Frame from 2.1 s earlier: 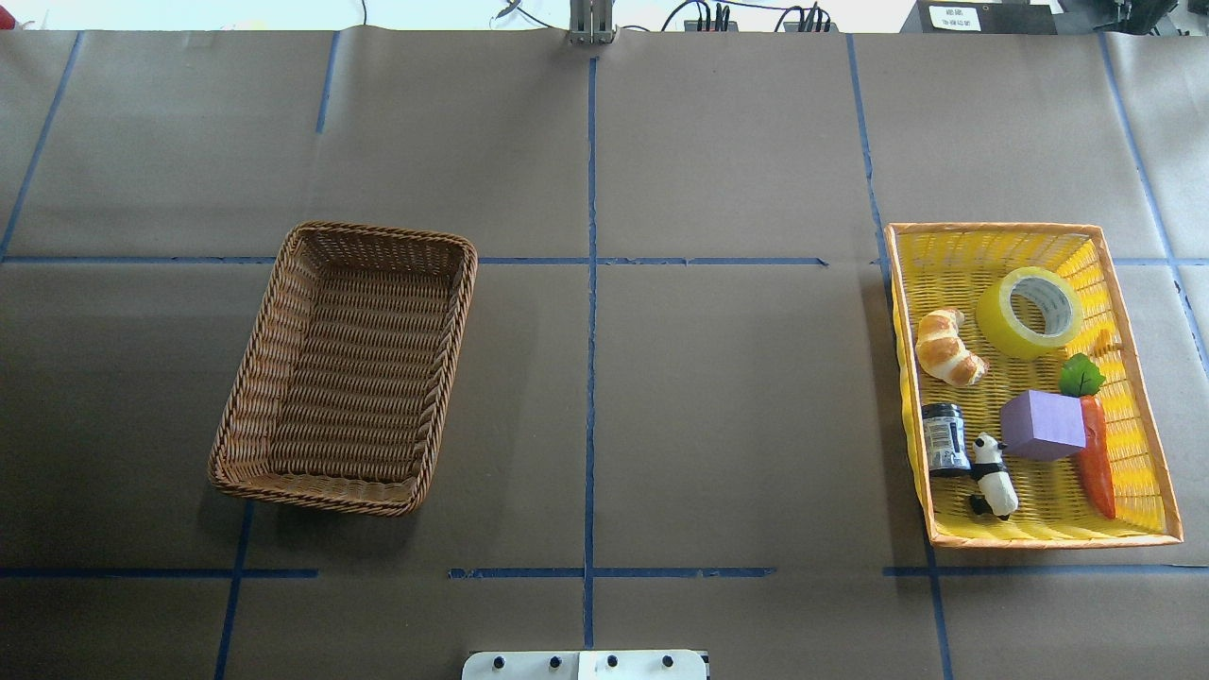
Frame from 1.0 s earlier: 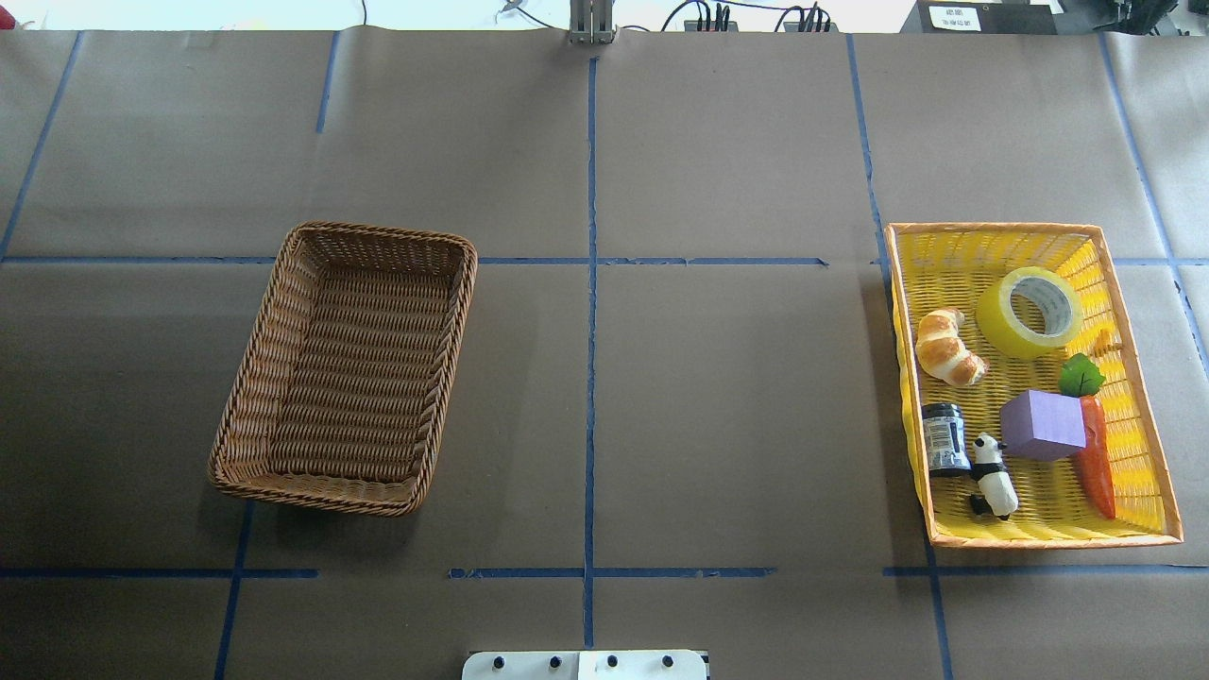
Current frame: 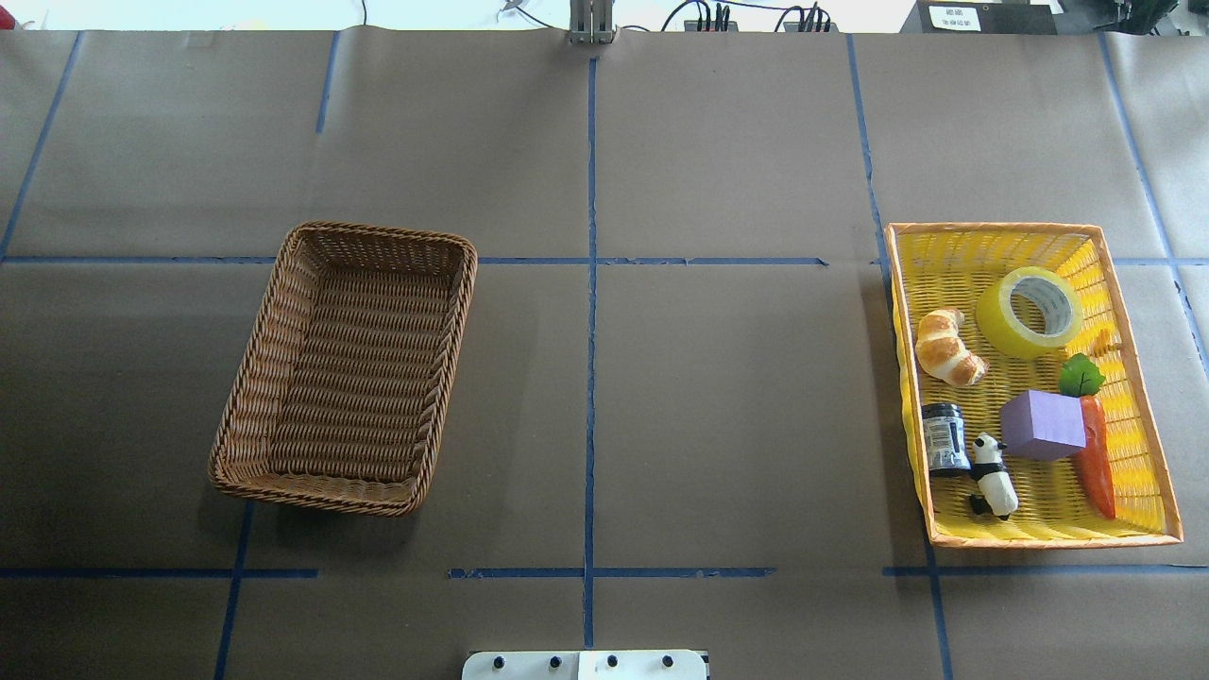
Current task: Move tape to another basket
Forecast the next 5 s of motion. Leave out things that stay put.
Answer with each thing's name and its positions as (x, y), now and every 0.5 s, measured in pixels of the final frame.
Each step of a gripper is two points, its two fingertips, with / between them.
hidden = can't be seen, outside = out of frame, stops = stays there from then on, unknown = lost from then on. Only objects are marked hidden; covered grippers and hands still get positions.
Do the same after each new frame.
robot's right gripper: outside outside (1158, 220)/outside (1047, 258)/(1113, 256) (1025, 287)/(1087, 282) (1019, 301)/(1081, 296) (1019, 309)/(1081, 303) (1020, 310)/(1074, 305) (1029, 311)/(1057, 308) (1037, 309)/(1052, 308) (1041, 294)/(1053, 292)

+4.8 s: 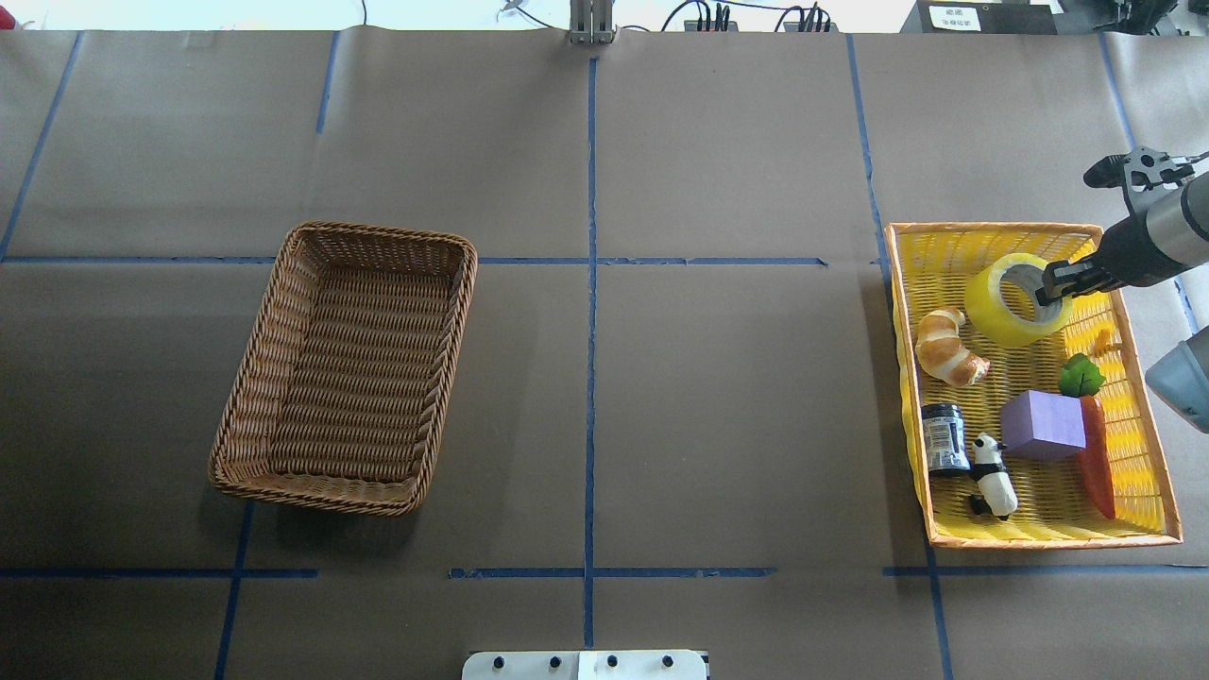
yellow tape roll: (1018, 300) (1016, 277) (958, 247) (809, 249) (732, 266) (670, 296) (627, 327) (607, 372) (593, 420) (582, 457) (578, 466)
robot's left gripper: outside outside outside outside outside/(15, 248) (111, 295)/(162, 257) (219, 319)/(250, 268) (325, 355)/(336, 284) (375, 394)/(378, 317) (441, 425)/(430, 339) (494, 472)/(488, 386)
robot's right gripper: (1038, 300)/(1050, 299) (1042, 279)/(1054, 278) (978, 254)/(991, 256) (824, 266)/(836, 273) (752, 288)/(763, 297) (688, 320)/(697, 330) (638, 353)/(645, 364) (613, 406)/(619, 416) (598, 464)/(604, 473) (592, 478)/(597, 487) (589, 483)/(594, 493)

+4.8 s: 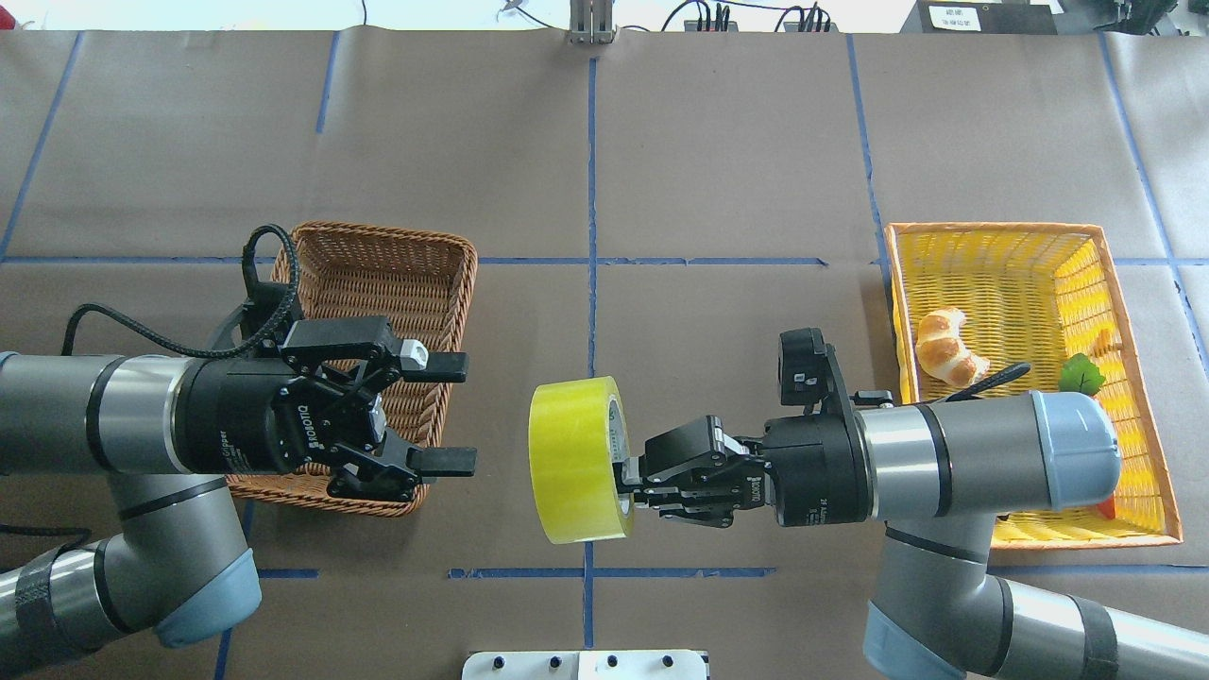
yellow tape roll: (580, 459) (575, 476) (571, 494) (571, 499) (571, 499) (571, 499) (563, 502) (551, 498) (507, 445) (446, 363) (419, 322)
robot's left gripper: (477, 457)/(468, 371) (510, 476)/(504, 389) (521, 459)/(511, 366) (546, 475)/(538, 381) (567, 495)/(559, 402) (585, 476)/(582, 429) (584, 465)/(583, 441) (581, 465)/(580, 444) (525, 404)/(522, 383) (461, 317)/(458, 296) (442, 281)/(446, 263)
robot's right gripper: (590, 481)/(595, 490) (586, 494)/(591, 504) (582, 514)/(587, 523) (580, 518)/(586, 528) (581, 518)/(586, 527) (580, 518)/(586, 527) (580, 512)/(590, 528) (588, 486)/(611, 532) (595, 484)/(618, 529) (646, 398)/(665, 447) (724, 272)/(766, 311)

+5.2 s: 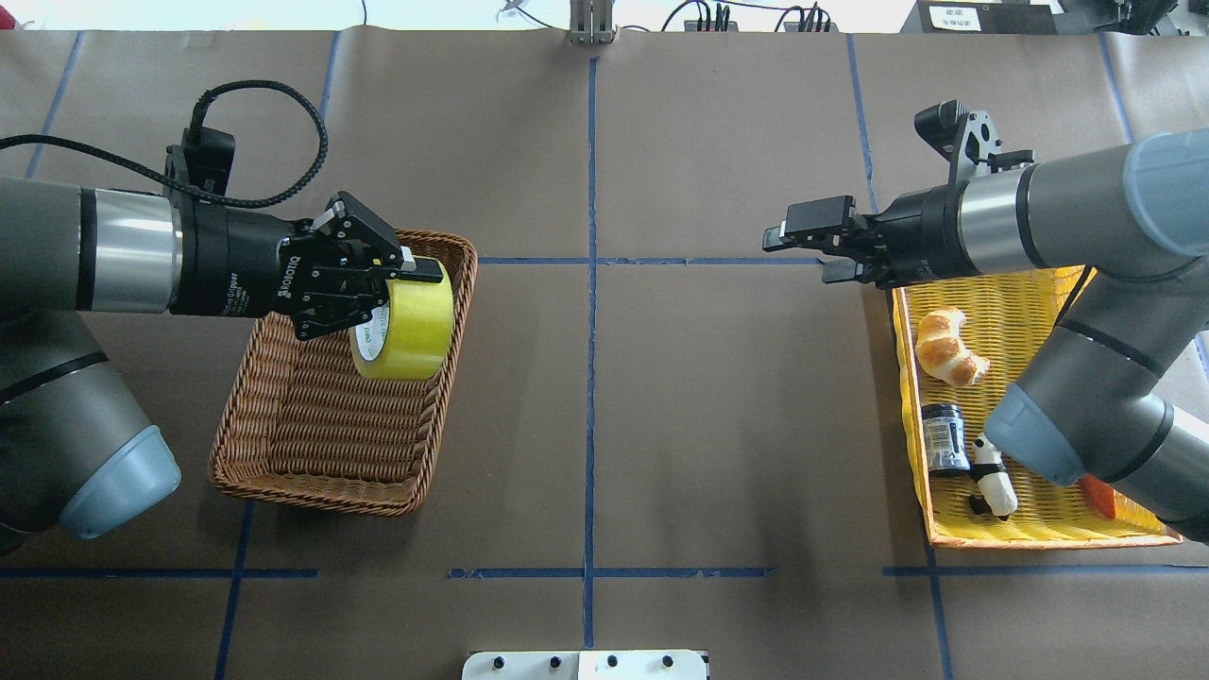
yellow tape roll: (402, 319) (366, 356) (357, 387) (352, 368) (344, 357) stops
robot's left gripper: (431, 288)/(439, 273) (403, 333)/(416, 325) (397, 374)/(412, 370) (394, 365)/(408, 363) (374, 351)/(389, 350) (328, 340)/(379, 341) (243, 300)/(324, 309) (115, 261)/(198, 275) outside/(2, 268) outside outside
robot's right gripper: (764, 245)/(817, 274) (854, 229)/(922, 234) (957, 223)/(1029, 209) (1071, 227)/(1141, 208) (1097, 233)/(1166, 215) (1117, 242)/(1185, 223) (1183, 260)/outside outside outside outside outside

